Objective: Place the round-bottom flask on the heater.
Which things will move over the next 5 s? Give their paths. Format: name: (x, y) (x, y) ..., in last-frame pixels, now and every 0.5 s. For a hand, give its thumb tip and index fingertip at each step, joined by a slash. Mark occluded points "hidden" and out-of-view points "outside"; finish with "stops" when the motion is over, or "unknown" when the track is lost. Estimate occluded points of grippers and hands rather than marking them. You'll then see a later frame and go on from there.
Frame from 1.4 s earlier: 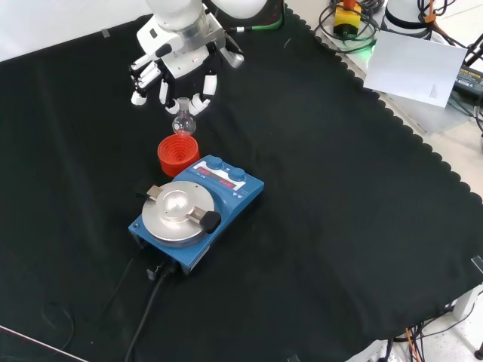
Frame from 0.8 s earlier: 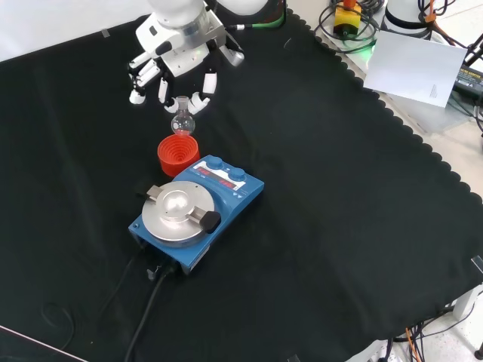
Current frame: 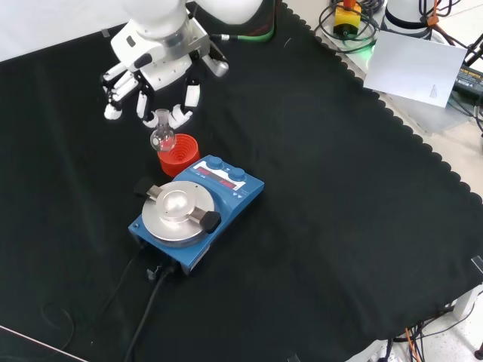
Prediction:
clear glass round-bottom flask: (163, 134) (160, 158) (169, 170) (173, 179) (175, 183) (175, 188) (173, 192) (175, 195) stops
white five-fingered robot hand: (171, 124)/(154, 123) (168, 146)/(151, 148) (177, 159)/(160, 162) (181, 169)/(164, 172) (182, 172)/(166, 176) (182, 177)/(165, 181) (180, 182)/(162, 186) (186, 181)/(162, 190) (184, 186)/(146, 202) (191, 185)/(143, 202) (197, 172)/(146, 187)

